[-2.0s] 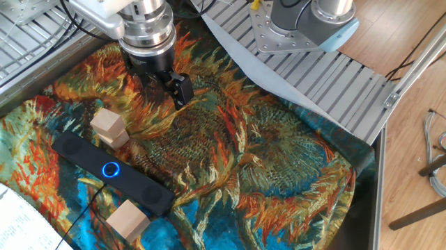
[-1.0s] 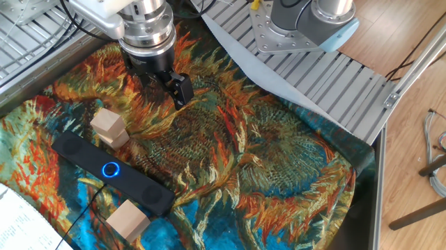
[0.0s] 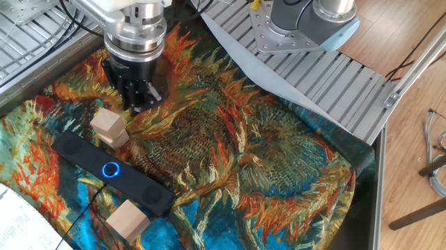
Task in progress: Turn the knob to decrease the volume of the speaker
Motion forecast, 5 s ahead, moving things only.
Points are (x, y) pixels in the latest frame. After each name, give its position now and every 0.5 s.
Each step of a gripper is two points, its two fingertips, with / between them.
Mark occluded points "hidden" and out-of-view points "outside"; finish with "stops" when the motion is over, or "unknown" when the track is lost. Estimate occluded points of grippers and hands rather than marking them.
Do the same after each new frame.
gripper: (132, 110)/(132, 109) (150, 113)/(150, 112) (168, 109)/(167, 108) (156, 119)/(155, 118) (145, 121)/(144, 120) (137, 125)/(136, 125) (134, 123)/(134, 123) (135, 126)/(134, 125) (151, 121)/(150, 121) (160, 123)/(159, 122) (166, 114)/(161, 111)

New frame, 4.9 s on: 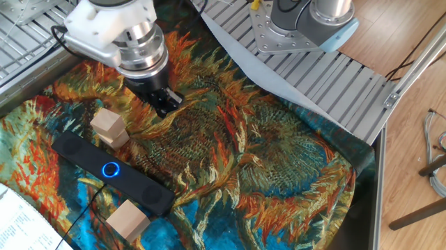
gripper: (167, 115)/(161, 112) (161, 113)/(152, 111) (146, 118)/(132, 116) (135, 128)/(121, 126) (127, 140)/(112, 139) (119, 148)/(104, 146) (113, 157)/(97, 153) (116, 156)/(101, 151) (119, 152)/(103, 149) (119, 156)/(100, 155) (114, 157)/(94, 160)

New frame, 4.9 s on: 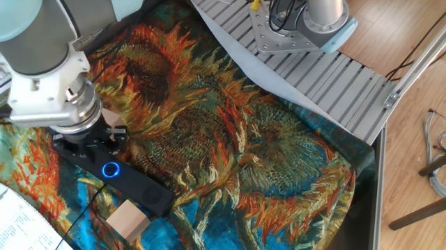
gripper: (115, 157)/(95, 159) (113, 156)/(94, 163) (111, 158)/(94, 169) (114, 162)/(96, 169) (115, 162)/(97, 169) (117, 160)/(99, 167) (122, 161)/(103, 168) (121, 162)/(103, 169) (120, 165)/(102, 172) stops

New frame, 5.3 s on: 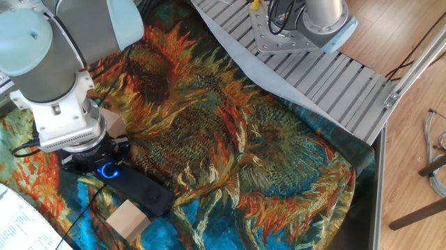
gripper: (118, 168)/(101, 174) (118, 169)/(105, 174) (118, 168)/(104, 174) (117, 168)/(104, 175) (119, 167)/(106, 175) (118, 160)/(106, 169) (120, 158)/(109, 168) (119, 158)/(109, 168) stops

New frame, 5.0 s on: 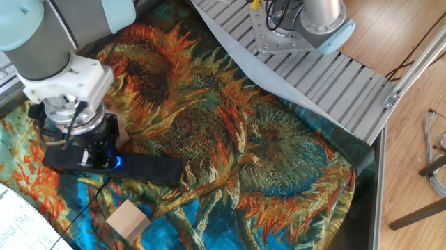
black speaker with blue-lit knob: (112, 165) (112, 162) (112, 159) stops
gripper: (116, 157)/(111, 167) (110, 152)/(108, 161) (115, 152)/(114, 160) (113, 149)/(115, 155) (106, 141)/(112, 160) (103, 140)/(106, 156) (100, 144)/(100, 151) (96, 150)/(96, 151) (90, 156)/(89, 157) stops

